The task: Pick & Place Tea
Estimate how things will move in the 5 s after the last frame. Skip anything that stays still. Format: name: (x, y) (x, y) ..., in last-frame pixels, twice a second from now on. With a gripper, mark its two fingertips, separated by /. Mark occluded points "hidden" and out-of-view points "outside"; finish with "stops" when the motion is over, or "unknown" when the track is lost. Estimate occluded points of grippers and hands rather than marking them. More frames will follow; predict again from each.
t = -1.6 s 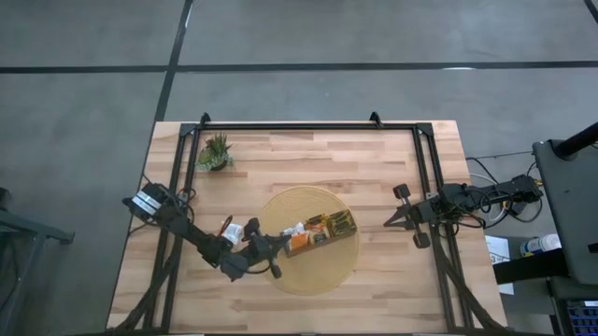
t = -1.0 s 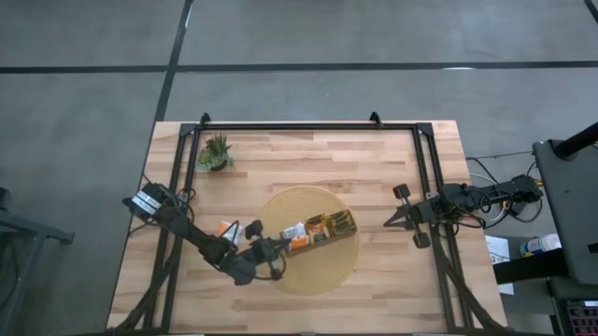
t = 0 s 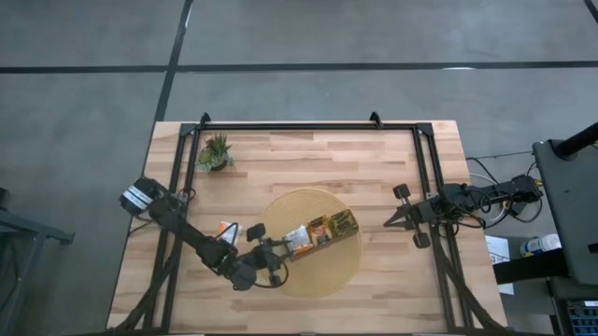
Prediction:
orange and white tea packet: (230, 233) hidden hidden hidden hidden hidden hidden (278, 259) (297, 276) (303, 266) (306, 249)
robot's left gripper: (294, 243)/(297, 251) (266, 236)/(270, 245) (248, 244)/(252, 252) (233, 239)/(238, 246) (237, 240)/(241, 247) (238, 242)/(240, 245) (246, 244)/(246, 244) (276, 268)/(276, 268) (294, 289)/(294, 289) (304, 266)/(304, 266) (308, 256)/(308, 256)

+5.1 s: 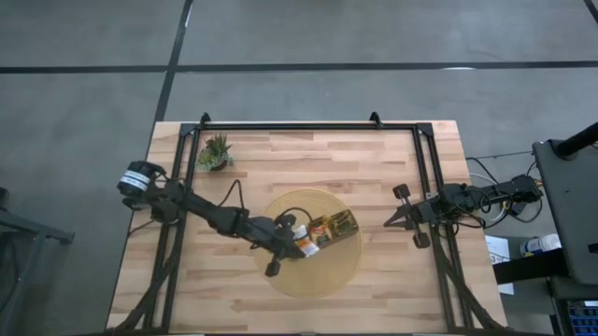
robot's left gripper: (307, 255)/(307, 255) (305, 255)/(305, 255) (304, 252)/(304, 252) (297, 243)/(297, 243) (297, 237)/(297, 238) (297, 234)/(296, 240) (295, 234)/(294, 239) (295, 235)/(295, 239) (295, 235)/(294, 238) (293, 237)/(293, 237) (292, 241)/(292, 241)

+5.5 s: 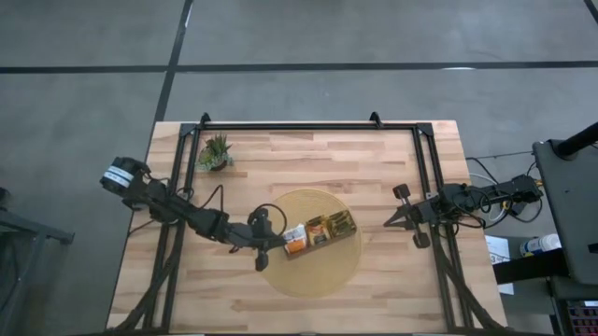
robot's left gripper: (290, 243)/(290, 243) (289, 243)/(290, 247) (293, 237)/(294, 244) (290, 257)/(288, 264) (285, 254)/(283, 262) (282, 242)/(280, 249) (277, 210)/(279, 217) (282, 215)/(283, 221) (273, 208)/(274, 215) (253, 206)/(252, 213) (245, 204)/(243, 211)

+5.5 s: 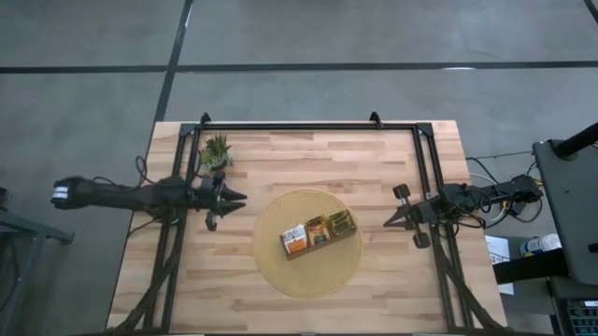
robot's left gripper: (244, 195)/(243, 201) (237, 192)/(236, 198) (225, 189)/(224, 196) (226, 189)/(224, 195) (229, 194)/(228, 200) (233, 192)/(233, 199) stops

